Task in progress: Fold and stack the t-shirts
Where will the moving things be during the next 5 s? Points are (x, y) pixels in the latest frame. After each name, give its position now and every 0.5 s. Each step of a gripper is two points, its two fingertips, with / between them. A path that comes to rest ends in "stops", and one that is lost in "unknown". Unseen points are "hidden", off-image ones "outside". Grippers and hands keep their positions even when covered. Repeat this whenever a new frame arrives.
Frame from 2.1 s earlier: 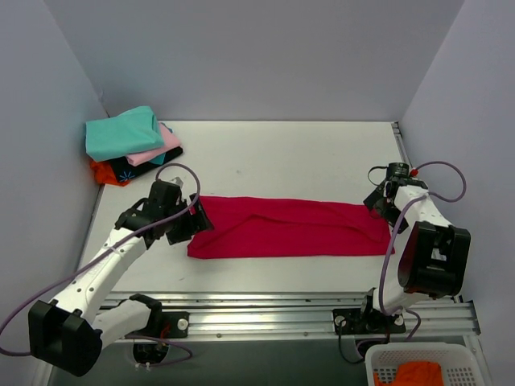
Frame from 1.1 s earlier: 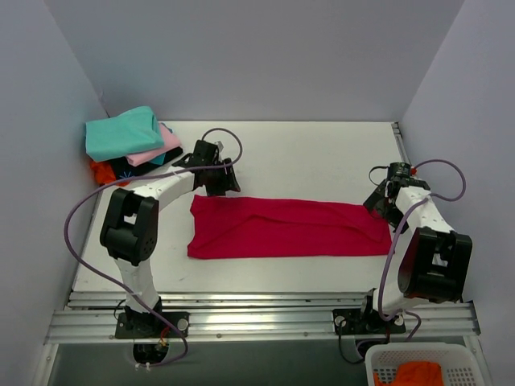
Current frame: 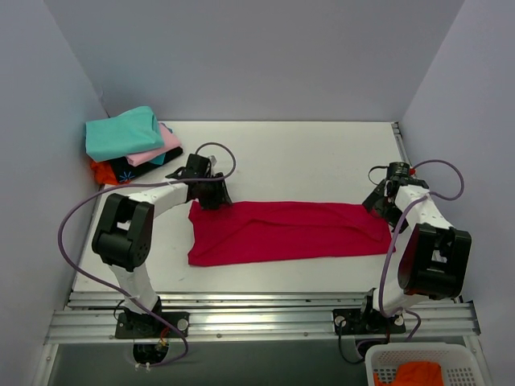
robot's left gripper: (220, 207)/(232, 203) (219, 200)/(231, 197) (216, 217)/(229, 213) (219, 217)/(228, 214) (218, 211)/(228, 208) (220, 215)/(229, 213) (223, 215)/(225, 215) (224, 213)/(224, 213) (225, 212)/(225, 212) (243, 244)/(243, 244) (247, 254)/(268, 253)
robot's right gripper: (370, 213)/(391, 229) (370, 215)/(390, 231) (370, 217)/(390, 233) (370, 216)/(390, 232) (369, 217)/(389, 234) (369, 217)/(389, 234) (368, 217)/(388, 234) (367, 219)/(387, 236) (366, 220)/(386, 236) (363, 220)/(383, 236) (358, 218)/(378, 235)

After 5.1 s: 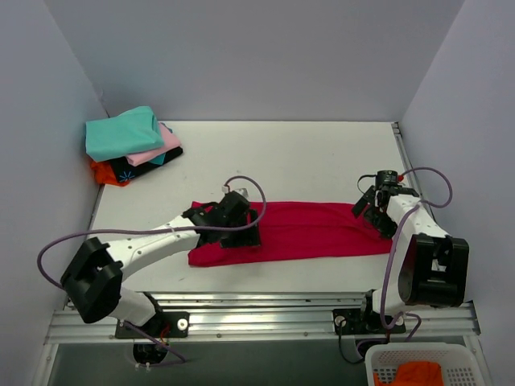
red t-shirt: (285, 232) (289, 229) (303, 211) (300, 190) (291, 183) (291, 183) (291, 183) (291, 183) (290, 183) (287, 185) (258, 203)
robot's left gripper: (240, 245)/(261, 243) (224, 239)/(224, 239) (245, 203)/(245, 203) (245, 149)/(259, 139) (238, 110)/(255, 99) (281, 228)/(306, 219) (292, 235)/(314, 220) (306, 235)/(325, 220) (320, 231)/(329, 223) (314, 230)/(314, 230) (243, 256)/(243, 256)
robot's right gripper: (358, 219)/(378, 235) (358, 215)/(377, 230) (360, 207)/(379, 220) (360, 208)/(380, 221) (356, 201)/(377, 216) (362, 196)/(384, 213) (369, 200)/(392, 216) (369, 201)/(393, 218) (369, 201)/(393, 218) (369, 201)/(392, 218) (355, 209)/(377, 225)

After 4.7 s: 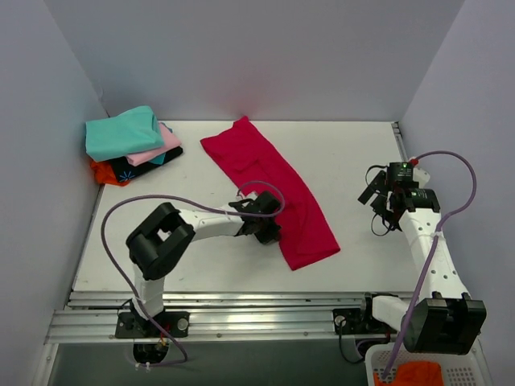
red t-shirt: (274, 191) (243, 215) (241, 217) (241, 217) (241, 217) (241, 217) (240, 216) (238, 212) (237, 197) (243, 188) (243, 184)
robot's left gripper: (280, 239)/(280, 238) (221, 262)/(225, 260) (195, 279)/(224, 269) (192, 319)/(219, 317) (201, 303)/(224, 298) (208, 298)/(226, 293) (225, 294)/(225, 294) (223, 284)/(223, 284) (220, 251)/(220, 251) (235, 215)/(235, 215) (232, 190)/(235, 189)
robot's right gripper: (365, 203)/(388, 220) (340, 217)/(361, 232) (280, 247)/(304, 251) (271, 304)/(295, 301) (260, 302)/(283, 299) (258, 300)/(276, 299) (255, 301)/(255, 301) (254, 282)/(254, 282) (250, 240)/(251, 240) (261, 209)/(261, 209) (250, 181)/(274, 182)

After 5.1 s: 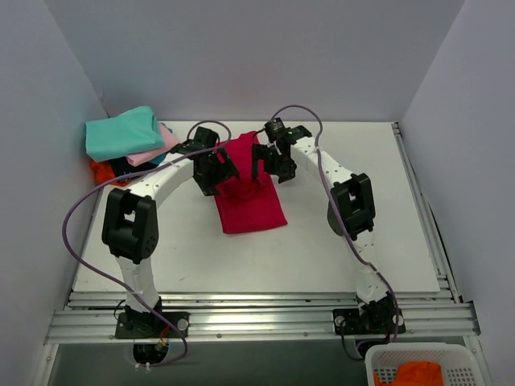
red t-shirt: (243, 183) (243, 183) (243, 183) (243, 183) (243, 184) (248, 193) (254, 205) (254, 211) (254, 209) (251, 203) (250, 203)
robot's left gripper: (220, 193)/(239, 179) (216, 185)/(236, 170) (212, 237)/(234, 222) (215, 240)/(234, 223) (231, 233)/(241, 224) (239, 234)/(240, 234) (234, 241)/(235, 241) (233, 229)/(233, 229) (232, 217)/(232, 217) (211, 183)/(229, 167) (200, 179)/(219, 164)
robot's right gripper: (252, 180)/(276, 182) (268, 190)/(293, 192) (279, 215)/(301, 219) (272, 213)/(294, 217) (274, 212)/(290, 215) (283, 223)/(283, 223) (295, 226)/(295, 226) (293, 211)/(293, 211) (288, 197)/(288, 197) (257, 148)/(280, 153) (289, 182)/(311, 191)

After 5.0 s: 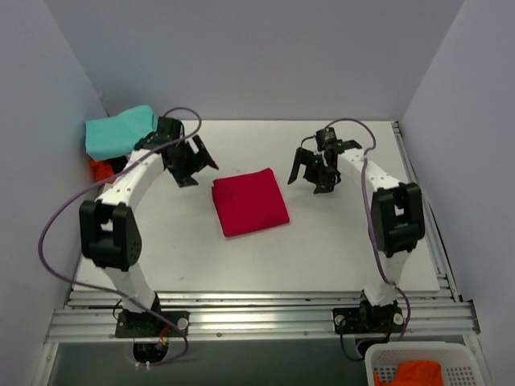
red t-shirt: (250, 203) (251, 202) (253, 202) (259, 199) (230, 177) (203, 159) (175, 144) (150, 124) (133, 121) (123, 121) (122, 128)
robot's left gripper: (199, 183)/(218, 168) (206, 220)/(225, 207) (218, 204)/(235, 191) (240, 193)/(241, 192) (215, 162)/(216, 162) (192, 137)/(193, 136) (163, 118)/(164, 117) (130, 99)/(130, 98) (107, 101)/(108, 100) (96, 105)/(96, 104) (77, 122)/(87, 106)
robot's right gripper: (290, 184)/(313, 192) (298, 189)/(322, 196) (314, 199)/(339, 208) (318, 200)/(343, 208) (319, 198)/(344, 208) (320, 199)/(344, 209) (320, 206)/(344, 216) (318, 216)/(342, 225) (313, 220)/(337, 229) (306, 222)/(330, 230) (303, 224)/(327, 232)

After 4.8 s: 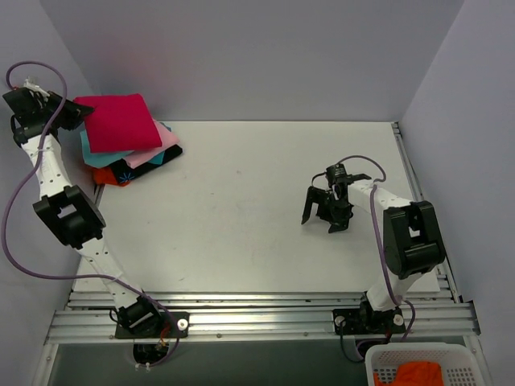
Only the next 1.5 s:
red t-shirt: (119, 123) (125, 135) stops
robot's left gripper: (90, 109)/(90, 108) (74, 124)/(86, 107) (75, 145)/(87, 123) (129, 178)/(154, 160)
robot's right gripper: (303, 223)/(327, 231) (302, 224)/(326, 231) (300, 214)/(325, 222) (300, 197)/(326, 205)

